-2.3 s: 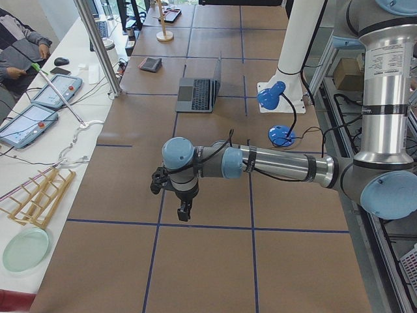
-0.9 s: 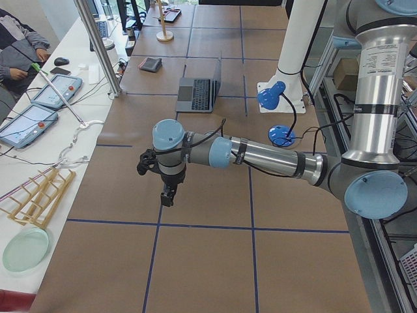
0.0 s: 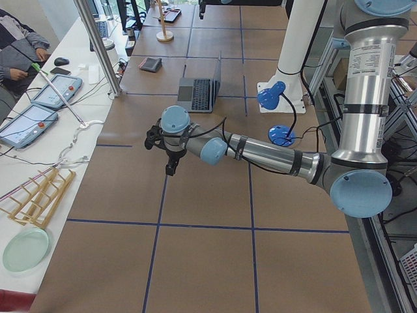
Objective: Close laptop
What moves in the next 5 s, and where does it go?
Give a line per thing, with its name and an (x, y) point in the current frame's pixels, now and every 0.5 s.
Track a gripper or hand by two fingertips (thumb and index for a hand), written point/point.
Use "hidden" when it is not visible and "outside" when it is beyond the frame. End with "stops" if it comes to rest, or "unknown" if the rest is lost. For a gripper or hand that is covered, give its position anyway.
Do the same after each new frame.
robot's left gripper: (172, 174)/(180, 155) (199, 147)/(204, 130) (219, 129)/(223, 112) (232, 113)/(234, 96) (237, 105)/(239, 89) (238, 99)/(240, 89) (232, 91)/(232, 90) (231, 89)/(231, 89) (230, 89)/(230, 89) (227, 88)/(227, 88) (221, 87)/(221, 87)
robot's right gripper: (201, 17)/(200, 15) (208, 33)/(207, 32) (221, 38)/(219, 41) (234, 41)/(232, 43) (240, 48)/(238, 51) (240, 52)/(238, 53) (233, 53)/(233, 53) (229, 57)/(229, 57) (226, 58)/(226, 58) (223, 57)/(223, 57) (218, 56)/(218, 56)

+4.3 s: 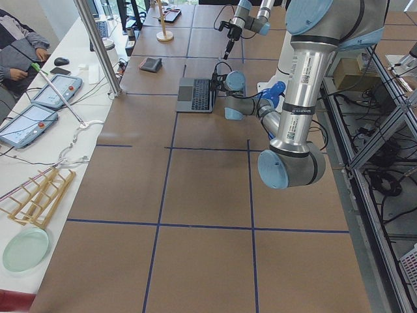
robot's left gripper: (228, 89)/(228, 89) (224, 88)/(224, 88) (217, 87)/(217, 87) (209, 89)/(209, 89) (204, 90)/(204, 90) (198, 95)/(198, 94) (191, 102)/(191, 102) (189, 104)/(189, 103) (189, 107)/(190, 101) (185, 119)/(185, 105) (177, 130)/(182, 117)
robot's right gripper: (225, 58)/(225, 58) (220, 56)/(220, 56) (216, 56)/(216, 56) (208, 56)/(208, 56) (201, 57)/(201, 57) (194, 61)/(194, 61) (190, 68)/(190, 68) (189, 69)/(189, 69) (187, 65)/(188, 64) (183, 52)/(186, 49) (186, 38)/(185, 33)

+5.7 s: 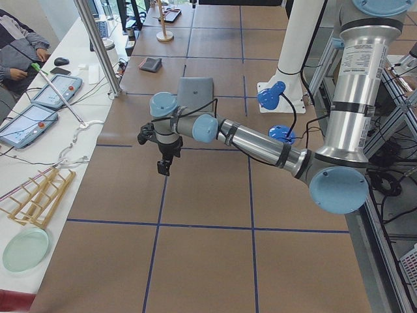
hand on the left: (24, 71)/(27, 74) (24, 71)/(27, 74) (24, 71)/(27, 74) (24, 71)/(27, 74) (24, 71)/(27, 74) (24, 71)/(27, 74) (24, 71)/(27, 74) (26, 69)/(28, 72) (29, 65)/(31, 69) (34, 63)/(34, 68) (41, 63)/(37, 71)
robot's left gripper: (168, 177)/(178, 159) (190, 207)/(196, 187) (203, 212)/(207, 191) (204, 214)/(208, 192) (202, 211)/(206, 190) (201, 211)/(206, 189) stops
robot's right gripper: (194, 6)/(191, 2) (204, 1)/outside stops

